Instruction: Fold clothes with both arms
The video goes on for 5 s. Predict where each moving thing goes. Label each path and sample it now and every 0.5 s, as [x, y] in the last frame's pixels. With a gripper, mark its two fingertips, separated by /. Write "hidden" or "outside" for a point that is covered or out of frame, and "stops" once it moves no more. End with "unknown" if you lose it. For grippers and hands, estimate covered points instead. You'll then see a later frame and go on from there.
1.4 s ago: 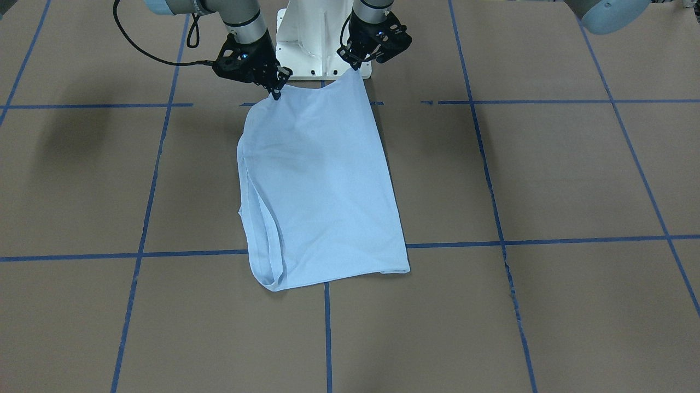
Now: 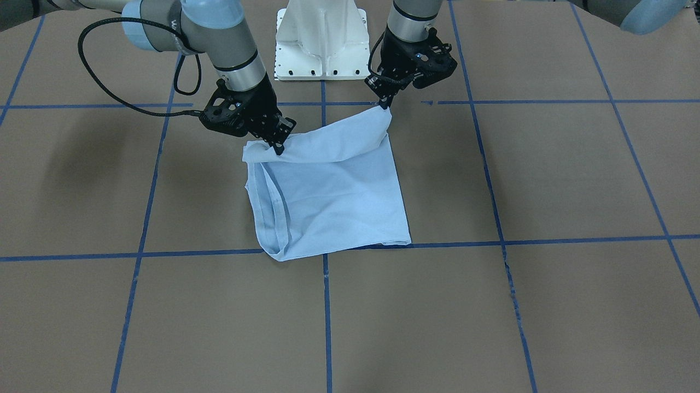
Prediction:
light blue shirt: [327, 189] [327, 198] [326, 208] stops
robot's left gripper: [384, 106]/[383, 106] [390, 170]/[389, 170] [437, 266]/[422, 275] [470, 275]/[436, 294] [490, 272]/[453, 288] [493, 271]/[457, 287] [492, 269]/[455, 285] [488, 267]/[452, 282] [485, 262]/[448, 277] [562, 259]/[520, 266] outside/[663, 253]
robot's right gripper: [280, 151]/[279, 151] [291, 208]/[290, 207] [285, 267]/[269, 260] [292, 280]/[253, 268] [289, 260]/[248, 248] [292, 242]/[251, 234] [287, 242]/[247, 237] [267, 251]/[225, 248] [236, 267]/[191, 266] [131, 284]/[72, 288] outside

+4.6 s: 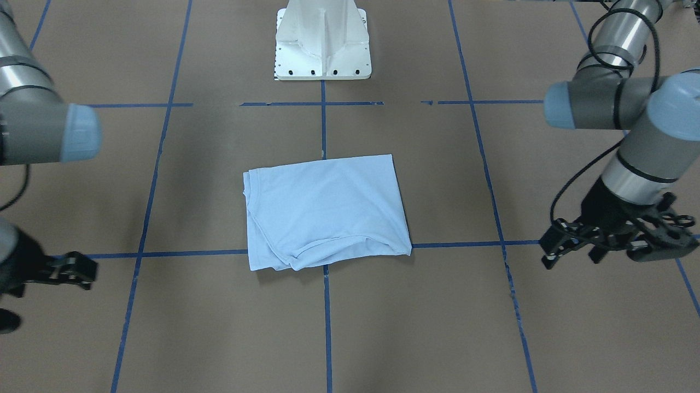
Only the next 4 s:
robot's left gripper: [588, 260]/[545, 265] outside/[687, 247] outside outside outside outside outside stops
robot's right gripper: [91, 284]/[30, 290] outside outside outside outside outside outside outside outside

